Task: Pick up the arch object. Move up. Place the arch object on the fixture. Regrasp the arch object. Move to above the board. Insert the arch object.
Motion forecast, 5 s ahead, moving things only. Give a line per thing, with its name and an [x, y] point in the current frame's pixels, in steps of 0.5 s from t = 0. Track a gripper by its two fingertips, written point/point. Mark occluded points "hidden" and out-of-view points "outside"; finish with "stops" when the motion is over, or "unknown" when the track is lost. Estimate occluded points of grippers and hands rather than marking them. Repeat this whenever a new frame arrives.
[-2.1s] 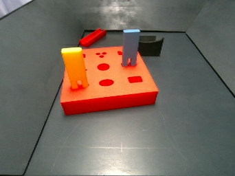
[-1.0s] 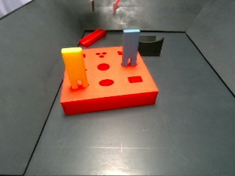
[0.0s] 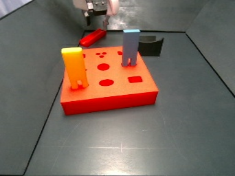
red arch-shaped peg: [93, 37] [93, 37] [93, 38] [94, 38] [94, 38] [95, 37] [95, 32] [94, 26] [94, 21] [93, 14] [93, 7]
gripper: [105, 30]/[90, 26] [108, 33]/[93, 29] [112, 37]/[98, 33] [108, 37]/[100, 35] [107, 37]/[101, 35] [108, 36]/[102, 34] [108, 31]/[102, 29] [108, 25]/[102, 24] [109, 18]/[102, 18] [109, 13]/[102, 13] [108, 6]/[101, 6]

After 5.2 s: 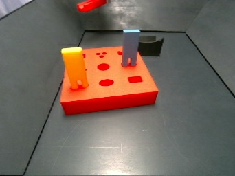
red arch-shaped peg: [92, 4] [91, 0] [109, 4] [124, 6] [135, 4] [143, 0] [147, 0] [148, 13] [148, 28] [147, 37] [147, 39]
gripper: [108, 3]/[101, 3] outside [122, 3]/[112, 3] [132, 6]/[121, 5] [140, 5]/[130, 5] [147, 2]/[137, 2] [152, 3]/[142, 3] [150, 22]/[140, 22] [149, 38]/[139, 38] [149, 45]/[140, 45] [156, 37]/[135, 37]

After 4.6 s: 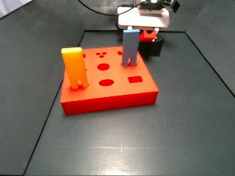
gripper: [153, 45]/[135, 45] [157, 35]/[136, 34] [160, 20]/[137, 19] [169, 5]/[143, 4] outside outside outside outside outside outside [165, 12]/[140, 12]

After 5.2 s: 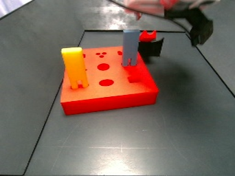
red arch-shaped peg: [147, 39] [147, 35] [146, 30] [142, 16] [137, 3] [131, 0] [120, 0] [117, 1] [120, 3] [123, 3] [124, 3]
gripper: [164, 19]/[139, 20] [160, 36]/[137, 37] [152, 30]/[142, 30] [151, 10]/[139, 10] outside outside outside outside outside outside outside

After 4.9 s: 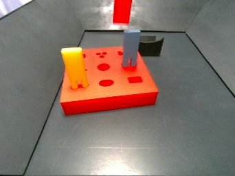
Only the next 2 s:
red arch-shaped peg: [123, 2] [126, 6] [129, 23] [126, 29] [128, 37]
gripper: outside outside [137, 10]/[124, 10] [134, 17]/[121, 17] [137, 25]/[125, 26]

